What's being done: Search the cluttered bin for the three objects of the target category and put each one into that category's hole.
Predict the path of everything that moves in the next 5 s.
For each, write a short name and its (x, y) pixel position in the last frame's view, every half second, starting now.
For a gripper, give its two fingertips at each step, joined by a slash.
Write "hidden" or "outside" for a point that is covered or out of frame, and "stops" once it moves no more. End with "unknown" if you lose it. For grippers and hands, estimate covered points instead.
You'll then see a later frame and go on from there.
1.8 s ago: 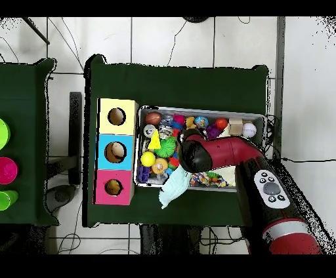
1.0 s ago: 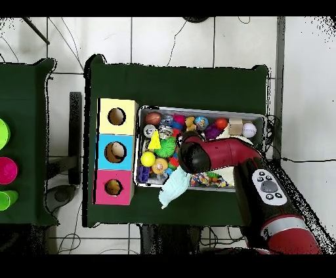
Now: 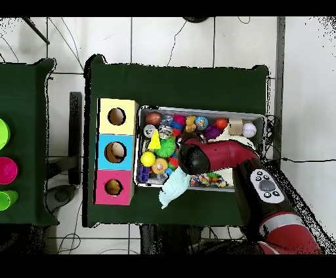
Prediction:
gripper: (184, 134)/(194, 132) (182, 133)/(192, 131) (183, 134)/(192, 131) (183, 130)/(193, 128) (183, 128)/(193, 126) (184, 127)/(193, 125) (186, 128)/(195, 126) (187, 127)/(197, 125) (189, 123)/(199, 121) stops

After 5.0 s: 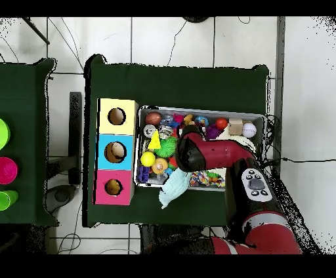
tan plush animal: (188, 122) (190, 122) (189, 122) (188, 122) (187, 122) (186, 123) (185, 124) (185, 125) (186, 127) (193, 140) (187, 150)
gripper: (188, 122)/(198, 120) (192, 124)/(202, 123) (192, 124)/(201, 123) (190, 124)/(199, 123) (188, 123)/(197, 122) (184, 123)/(194, 122) (180, 123)/(189, 122) (185, 124)/(185, 124) (186, 125)/(186, 125) (193, 136)/(193, 136) (195, 145)/(195, 145)

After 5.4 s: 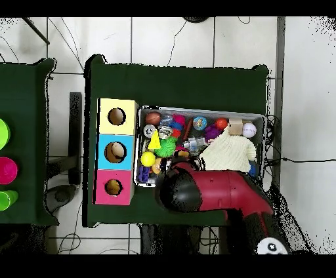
tan plush animal: (183, 157) (171, 173) (157, 188) (140, 201) (127, 207) (122, 211) (120, 216) (120, 222) (121, 228) (116, 219) (110, 207)
gripper: (186, 154)/(186, 154) (172, 170)/(172, 170) (162, 187)/(162, 187) (143, 200)/(143, 200) (126, 208)/(126, 208) (124, 210)/(124, 210) (120, 217)/(120, 217) (121, 222)/(121, 222) (122, 229)/(122, 229) (119, 222)/(119, 222) (111, 208)/(111, 208)

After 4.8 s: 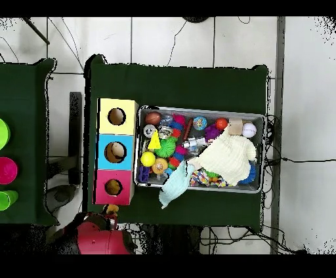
tan plush animal: (111, 210) (106, 200) (109, 195) (109, 190) (108, 183) (109, 180) (116, 176) (123, 175) (124, 175) (119, 179) (117, 185)
gripper: (114, 212)/(114, 212) (108, 202)/(108, 202) (109, 196)/(109, 196) (110, 192)/(110, 192) (109, 184)/(109, 184) (109, 179)/(109, 179) (115, 176)/(115, 176) (125, 175)/(125, 175) (125, 175)/(125, 175) (122, 176)/(122, 176) (117, 184)/(117, 184)

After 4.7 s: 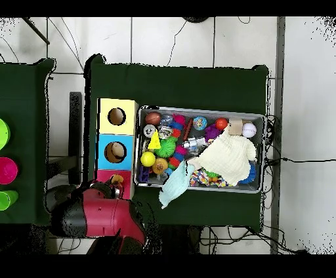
tan plush animal: (117, 180) (117, 187) (116, 188) (116, 188) (115, 187) (114, 186) stops
gripper: (119, 180)/(119, 180) (118, 188)/(118, 188) (115, 190)/(123, 191) (114, 190)/(124, 192) (113, 190)/(124, 192) (111, 187)/(122, 189) (112, 183)/(124, 185) (115, 183)/(120, 184) (116, 185)/(116, 185) (119, 187)/(119, 187) (123, 190)/(123, 190)

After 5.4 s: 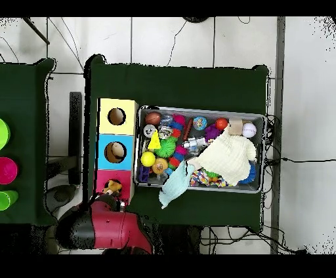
gripper: (122, 193)/(122, 193) (121, 193)/(121, 193) (119, 192)/(119, 192) (117, 192)/(117, 192) (118, 189)/(118, 189) (120, 182)/(120, 182) (118, 181)/(118, 181) (114, 183)/(114, 183) (115, 192)/(115, 192) (121, 182)/(121, 182) (151, 156)/(151, 156)

